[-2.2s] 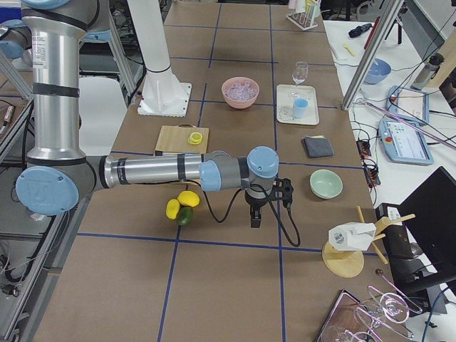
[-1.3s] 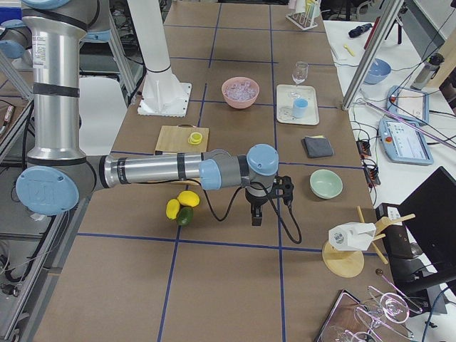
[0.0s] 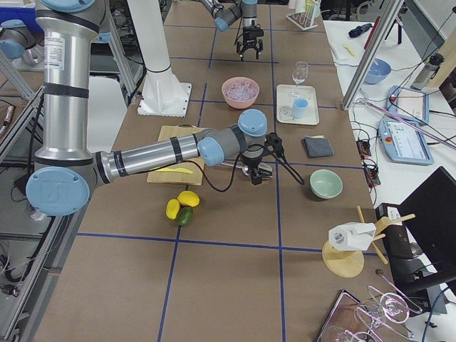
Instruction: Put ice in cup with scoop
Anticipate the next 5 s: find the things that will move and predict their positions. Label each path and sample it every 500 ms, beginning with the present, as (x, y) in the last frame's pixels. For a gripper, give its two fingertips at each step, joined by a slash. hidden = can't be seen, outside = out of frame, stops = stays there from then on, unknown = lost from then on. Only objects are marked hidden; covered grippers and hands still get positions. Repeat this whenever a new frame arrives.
metal scoop: (252, 169) (252, 169) (252, 169) (252, 169) (252, 169) (252, 169) (253, 169) (253, 170) (253, 159) (251, 135) (249, 111)
robot's left gripper: (257, 59)/(243, 61) (249, 77)/(235, 78) (244, 83)/(229, 83) (243, 83)/(228, 84) (243, 83)/(228, 84) (243, 83)/(228, 83) stops
robot's right gripper: (247, 162)/(254, 182) (242, 156)/(248, 175) (233, 142)/(233, 161) (230, 140)/(227, 155) (229, 145)/(224, 160) (229, 154)/(224, 167) (229, 158)/(224, 171) (228, 164)/(227, 169) (229, 156)/(228, 159) (227, 137)/(227, 140) (226, 115)/(227, 118)

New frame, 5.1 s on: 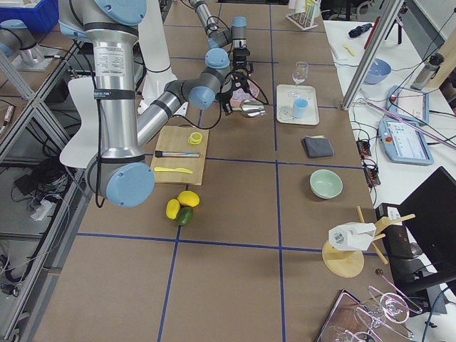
metal scoop: (249, 109) (245, 95) (243, 84) (241, 83) (239, 83) (234, 86) (231, 88) (231, 90) (233, 92) (235, 94) (236, 95)
robot's right gripper: (226, 112)/(227, 116) (227, 88)/(230, 91) (227, 82)/(229, 84) (229, 79)/(232, 81) (231, 79)/(235, 80) (226, 82)/(231, 83) (224, 83)/(228, 85) (225, 86)/(229, 88) (225, 93)/(229, 94) (223, 100)/(227, 102) (222, 104)/(226, 105)

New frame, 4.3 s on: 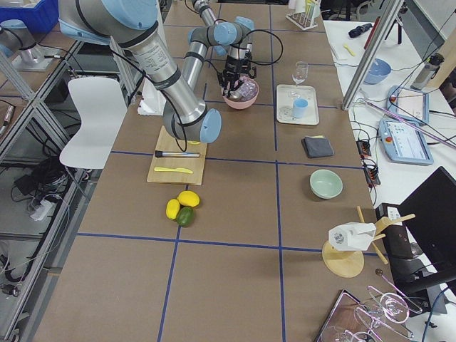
metal scoop: (234, 94) (236, 95) (237, 95) (238, 95) (239, 96) (240, 96) (239, 94) (240, 93) (240, 92) (240, 90) (247, 88)
scoopful of ice cubes: (242, 92) (243, 92) (244, 92) (245, 92) (245, 92) (245, 91) (244, 90) (244, 89) (244, 88) (244, 88) (251, 86)
robot's right gripper: (224, 96)/(228, 98) (223, 104)/(226, 105) (223, 103)/(226, 105) (224, 104)/(228, 106) (223, 105)/(227, 106) (224, 106)/(228, 107) (223, 104)/(227, 105) (222, 105)/(225, 107) (220, 103)/(224, 105) (221, 100)/(225, 102) (226, 95)/(229, 97)

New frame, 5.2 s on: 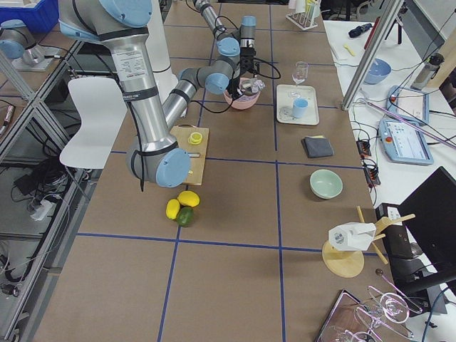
metal scoop: (250, 88) (266, 92) (281, 96) (291, 99) (292, 100) (292, 100) (294, 98) (295, 98) (295, 98) (291, 111) (285, 130)
scoopful of ice cubes: (254, 85) (269, 90) (285, 95) (294, 98) (294, 99) (295, 101) (297, 102) (299, 103) stops
robot's left gripper: (253, 82)/(238, 82) (254, 82)/(239, 81) (254, 81)/(239, 81) (254, 81)/(239, 81) (254, 81)/(239, 81) (254, 82)/(239, 81) (254, 82)/(239, 81) (254, 82)/(239, 81) (254, 82)/(239, 81) (259, 78)/(244, 79) (272, 63)/(259, 66)
robot's right gripper: (232, 97)/(235, 100) (250, 104)/(253, 106) (267, 105)/(270, 107) (273, 105)/(276, 107) (275, 102)/(279, 105) (279, 100)/(282, 102) (282, 97)/(285, 100) (285, 93)/(288, 96) (287, 91)/(290, 93) (272, 107)/(275, 109) (257, 123)/(258, 126)

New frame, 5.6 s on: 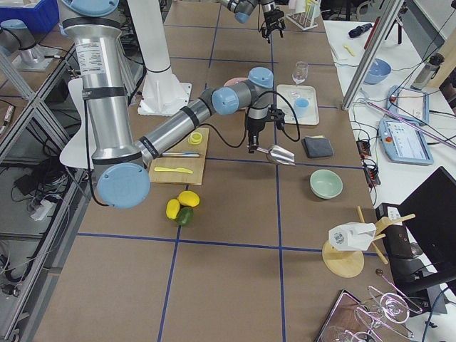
metal scoop: (278, 155) (270, 161) (263, 166) (258, 168) (252, 169) (252, 169) hidden hidden hidden hidden hidden
robot's left gripper: (281, 36)/(269, 42) (277, 20)/(270, 27) (273, 16)/(268, 23) (270, 15)/(265, 21) (269, 14)/(264, 21) (268, 14)/(264, 20) (267, 7)/(264, 13) outside/(261, 2) outside stops
robot's right gripper: (250, 152)/(251, 155) (244, 162)/(244, 166) (235, 161)/(235, 165) (229, 162)/(229, 165) (227, 162)/(227, 168) (229, 156)/(228, 168) (244, 161)/(245, 178) (256, 185)/(259, 205) (255, 199)/(259, 221) stops

